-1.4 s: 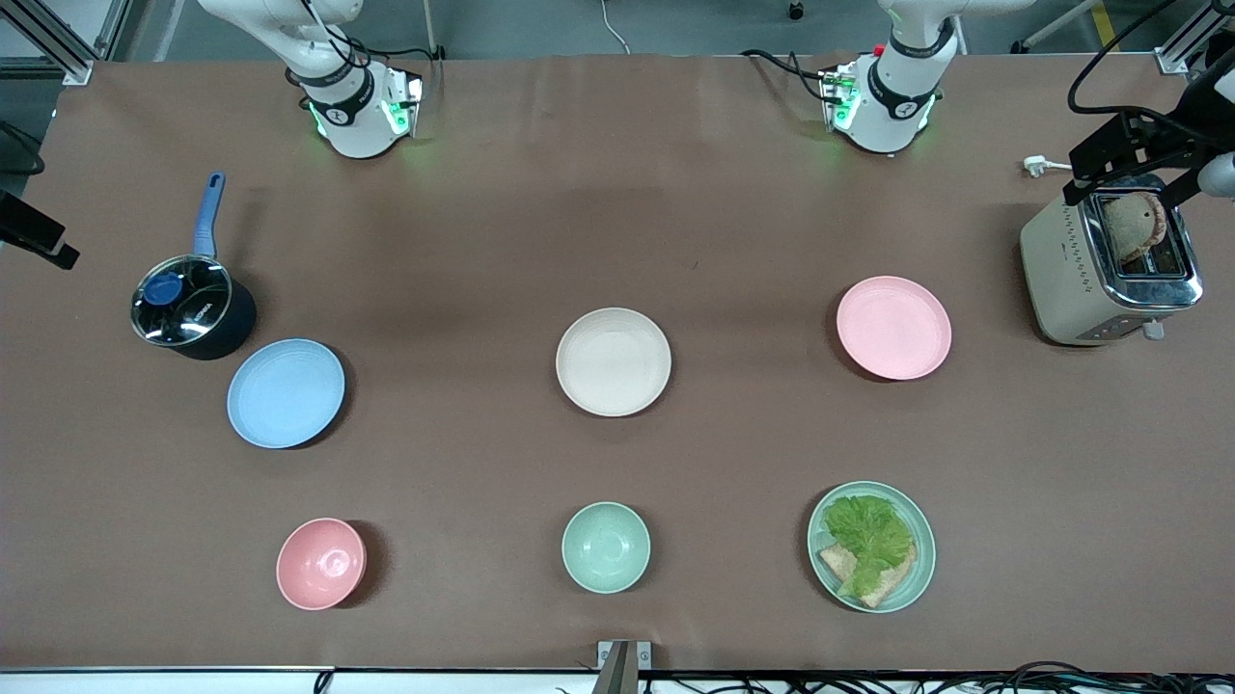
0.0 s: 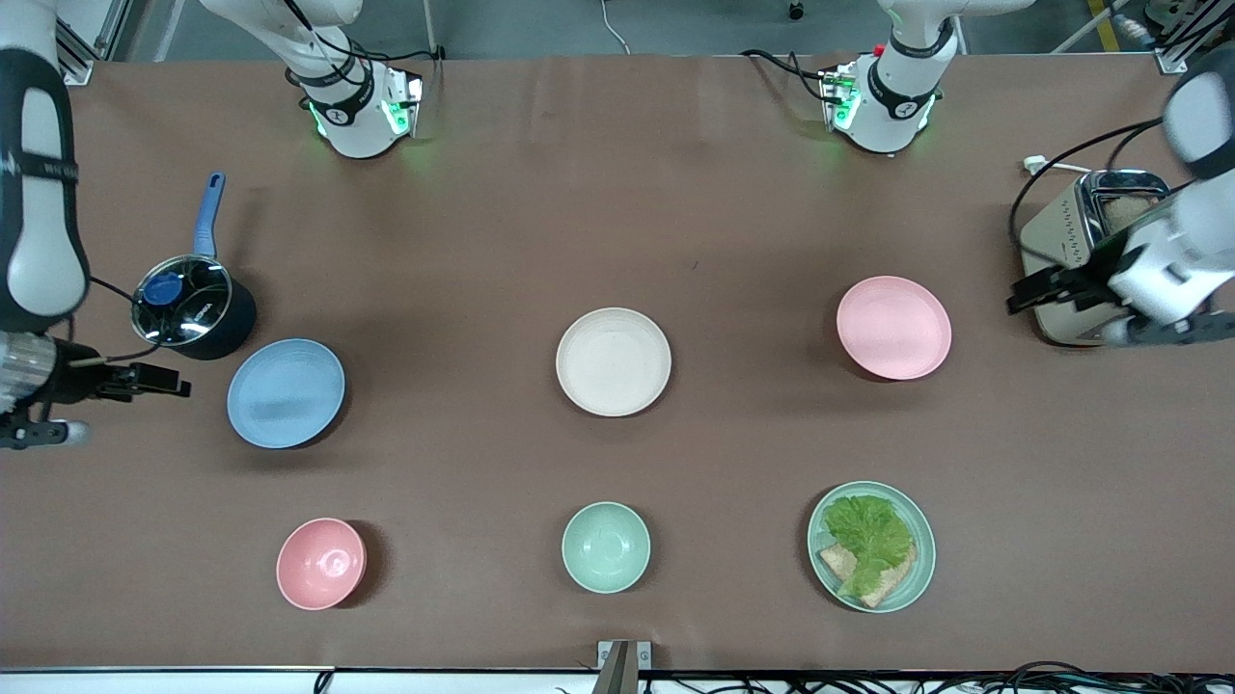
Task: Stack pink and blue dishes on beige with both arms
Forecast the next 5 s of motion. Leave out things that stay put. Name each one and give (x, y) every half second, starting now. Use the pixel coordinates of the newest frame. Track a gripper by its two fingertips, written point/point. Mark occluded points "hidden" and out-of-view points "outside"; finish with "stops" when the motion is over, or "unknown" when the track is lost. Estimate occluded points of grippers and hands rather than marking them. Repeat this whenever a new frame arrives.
blue plate: (286, 393) (286, 393) (285, 394) (278, 399) (258, 393) (332, 370) (405, 347) (452, 343) (495, 344) (539, 346) (581, 355)
pink plate: (893, 328) (893, 328) (893, 328) (892, 328) (875, 334) (785, 334) (695, 335) (646, 349) (620, 359) stops
robot's left gripper: (1013, 308)/(1074, 305) (952, 340)/(994, 341) (927, 332)/(963, 336) (932, 332)/(954, 335) (935, 340)/(936, 341) (891, 343)/(893, 344) (755, 338)/(757, 338) (687, 335)/(689, 335) (662, 347)/(665, 346) (652, 354)/(679, 350) (732, 359)/(788, 353)
robot's right gripper: (133, 395)/(186, 390) (194, 413)/(233, 404) (239, 401)/(257, 398) (231, 399)/(233, 398) (193, 385)/(195, 385) (217, 353)/(220, 354) (345, 323)/(348, 324) (397, 330)/(400, 331) (429, 321)/(432, 322) (486, 323)/(489, 323) (535, 342)/(537, 343)

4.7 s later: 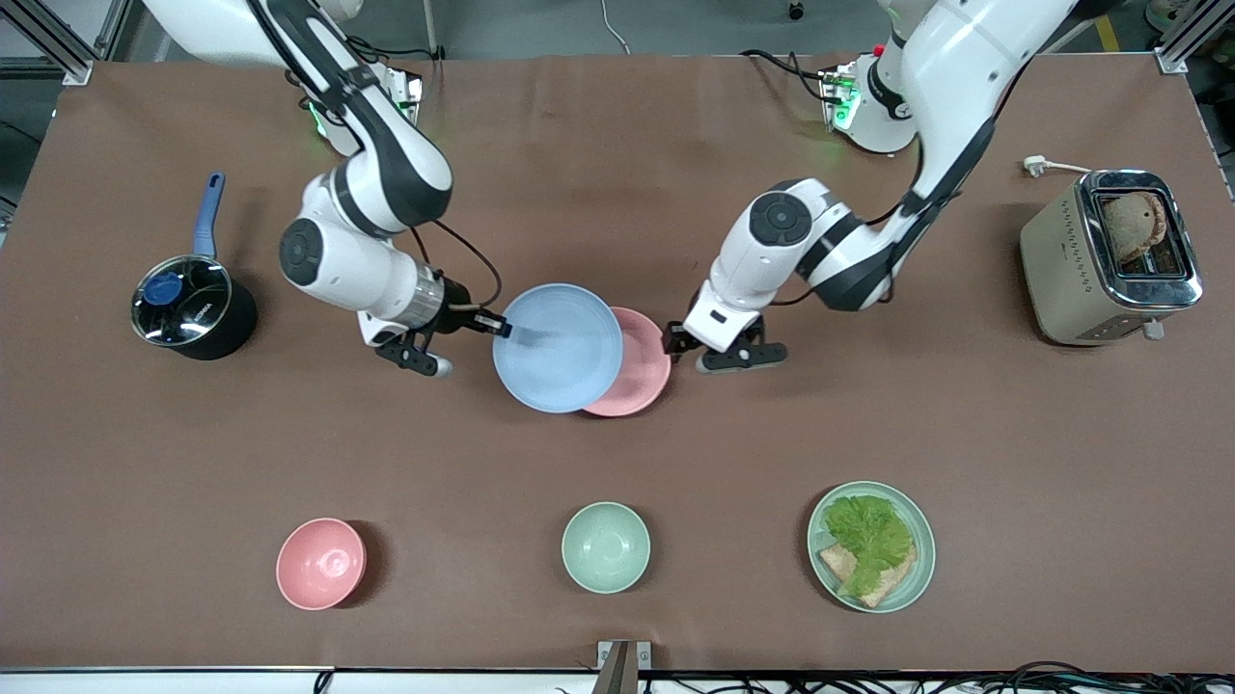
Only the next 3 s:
blue plate: (558, 347) (599, 362) (609, 359) stops
robot's left gripper: (674, 357)/(717, 352) (790, 353)/(852, 350) (974, 280)/(1052, 279) (1069, 197)/(1159, 198) (1089, 178)/(1183, 181) (1092, 200)/(1182, 197) (1090, 195)/(1181, 193)
robot's right gripper: (505, 330)/(507, 330) (551, 343)/(553, 344) (556, 337)/(561, 339) (528, 332)/(561, 342) (346, 314)/(400, 329) (95, 291)/(160, 305) outside/(63, 271)

